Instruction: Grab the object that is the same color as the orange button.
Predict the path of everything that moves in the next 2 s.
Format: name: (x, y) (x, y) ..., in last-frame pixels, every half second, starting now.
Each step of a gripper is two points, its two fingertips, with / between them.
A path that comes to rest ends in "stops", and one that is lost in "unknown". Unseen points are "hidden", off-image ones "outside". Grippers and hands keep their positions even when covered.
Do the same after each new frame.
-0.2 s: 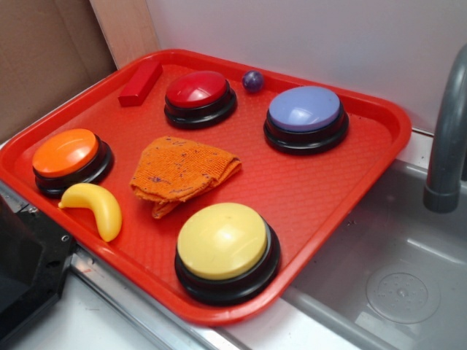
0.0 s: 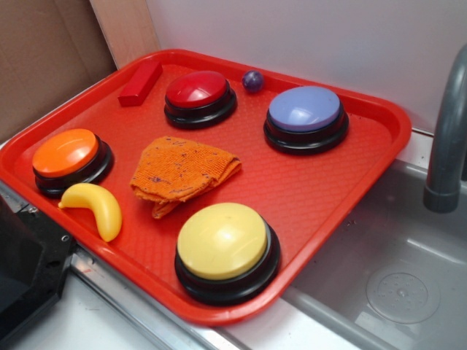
robot's right gripper: outside outside/(46, 13) (71, 112)/(131, 95) (123, 164)/(181, 150) (146, 179)/(194, 163)

